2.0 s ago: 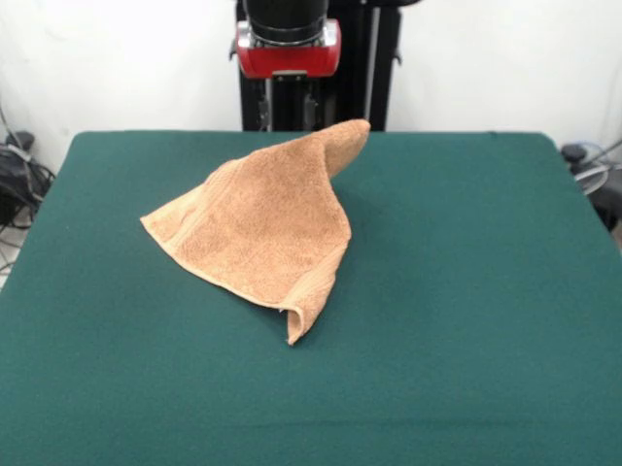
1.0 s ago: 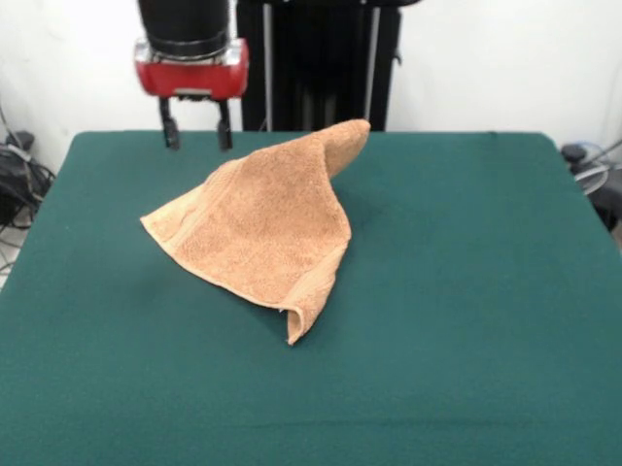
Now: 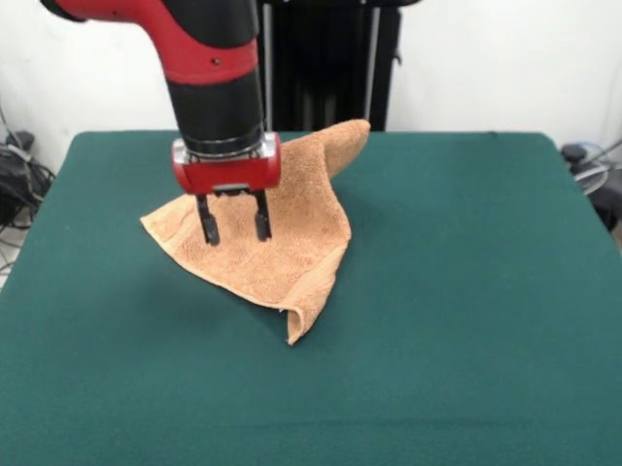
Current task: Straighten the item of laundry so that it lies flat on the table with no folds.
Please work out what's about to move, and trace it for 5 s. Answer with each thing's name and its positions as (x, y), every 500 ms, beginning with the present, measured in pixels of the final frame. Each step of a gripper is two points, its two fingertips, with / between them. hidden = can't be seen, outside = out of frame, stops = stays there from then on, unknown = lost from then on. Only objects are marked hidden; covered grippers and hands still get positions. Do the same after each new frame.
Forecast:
orange towel: (266, 219) (268, 220) (270, 222) (269, 222) (265, 221) (257, 209) (246, 187) (238, 170) (232, 169) (228, 168) (214, 190)
gripper: (262, 237)/(224, 242) (305, 257)/(271, 263) (320, 267)/(288, 273) (318, 267)/(290, 271) (302, 266)/(302, 266) (290, 256)/(290, 256) (258, 183)/(258, 183) (205, 168)/(205, 168) (183, 165)/(183, 165) (179, 158)/(179, 158) (171, 159)/(133, 159)

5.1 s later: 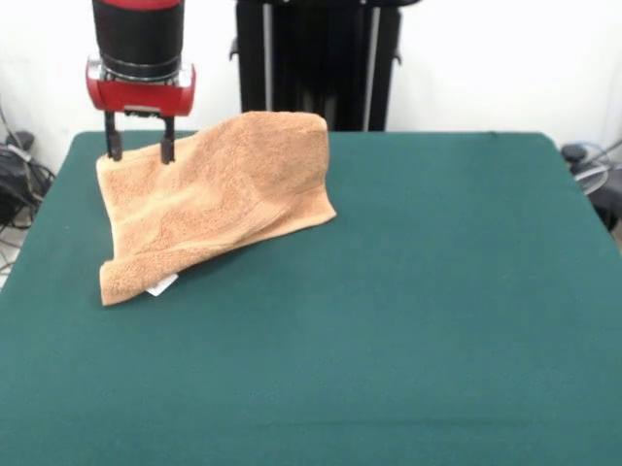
orange towel: (211, 194) (211, 194) (211, 197) (214, 207) (213, 207) (213, 207) (224, 209) (296, 195) (309, 202) stops
gripper: (167, 161)/(129, 160) (193, 150)/(157, 150) (229, 185)/(195, 186) (245, 234)/(213, 235) (239, 234)/(234, 234) (236, 234)/(236, 234) (250, 229)/(250, 229) (328, 189)/(328, 189) (334, 168)/(334, 168) (320, 152)/(320, 152) (258, 206)/(258, 206)

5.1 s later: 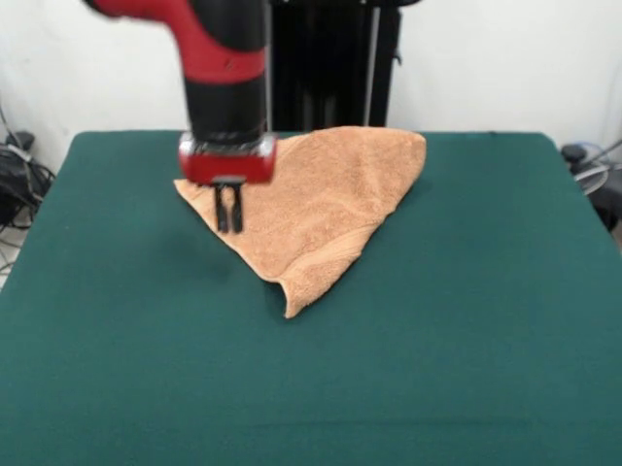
gripper: (237, 229)/(237, 229) (230, 255)/(230, 255) (235, 256)/(230, 256) (235, 256)/(230, 256) (246, 249)/(237, 250) (329, 193)/(299, 200) (329, 186)/(295, 194) (328, 236)/(296, 243) (337, 253)/(306, 259) (328, 256)/(325, 256) (328, 256)/(325, 256)

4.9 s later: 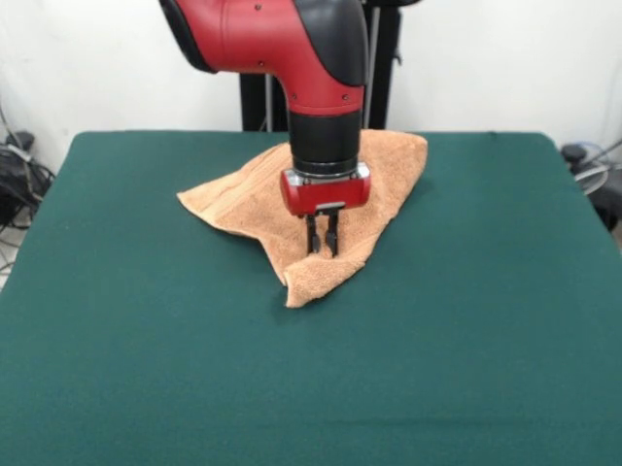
orange towel: (316, 205) (314, 201) (311, 175) (295, 189) (283, 206) (281, 161) (310, 89) (287, 120) (248, 262) (251, 312) (258, 309)
gripper: (328, 256)/(325, 256) (325, 252)/(323, 253) (311, 186)/(308, 187) (279, 184)/(276, 184) (254, 196)/(251, 196) (297, 96)/(294, 97) outside outside (248, 146)/(244, 146) (235, 197)/(233, 197) (260, 193)/(257, 193)

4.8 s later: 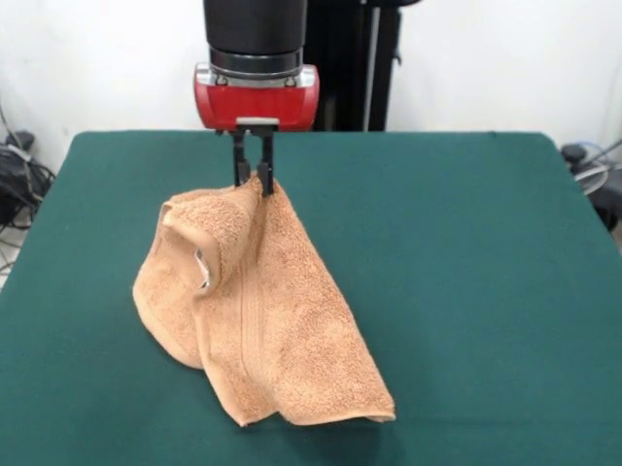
orange towel: (256, 311) (260, 306) (310, 259) (374, 221) (369, 230) (363, 239) (342, 247) (338, 256) (335, 260) (330, 270) (322, 288)
gripper: (259, 193)/(257, 193) (270, 186)/(267, 186) (360, 133)/(357, 133) (386, 118)/(383, 118) (343, 150)/(341, 149) (326, 167)/(324, 167) (294, 201)/(292, 201) (285, 227)/(283, 227) (286, 211)/(284, 211) (264, 221)/(262, 221) (254, 257)/(251, 257)

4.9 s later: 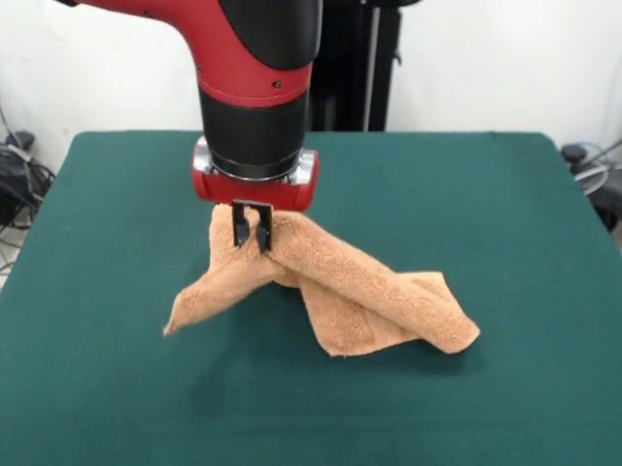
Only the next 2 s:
orange towel: (324, 284) (314, 304) (307, 316) (303, 319) (302, 321)
gripper: (256, 248)/(254, 248) (248, 285)/(245, 285) (237, 348)/(235, 348) (235, 373)/(232, 373) (234, 376)/(231, 375)

